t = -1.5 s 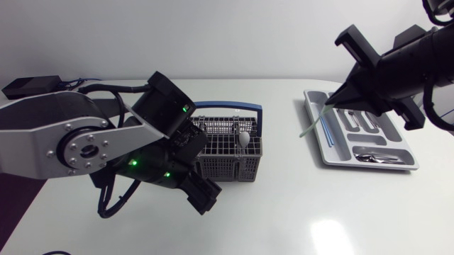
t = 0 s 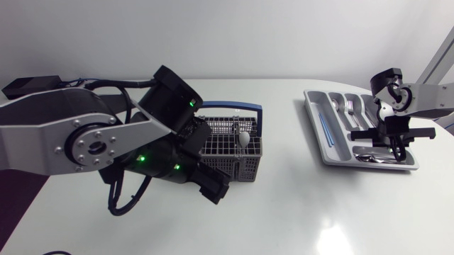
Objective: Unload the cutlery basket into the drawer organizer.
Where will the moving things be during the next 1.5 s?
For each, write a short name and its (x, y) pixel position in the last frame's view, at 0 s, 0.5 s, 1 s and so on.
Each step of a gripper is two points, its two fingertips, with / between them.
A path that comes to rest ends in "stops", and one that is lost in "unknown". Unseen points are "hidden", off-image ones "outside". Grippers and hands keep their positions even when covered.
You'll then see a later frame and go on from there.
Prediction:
robot's left gripper: (197, 173)/(227, 193) (193, 165)/(221, 184) (193, 164)/(219, 187) (190, 164)/(215, 187)
robot's right gripper: (387, 149)/(389, 149) (361, 151)/(381, 151) (321, 146)/(351, 145) (283, 129)/(308, 131)

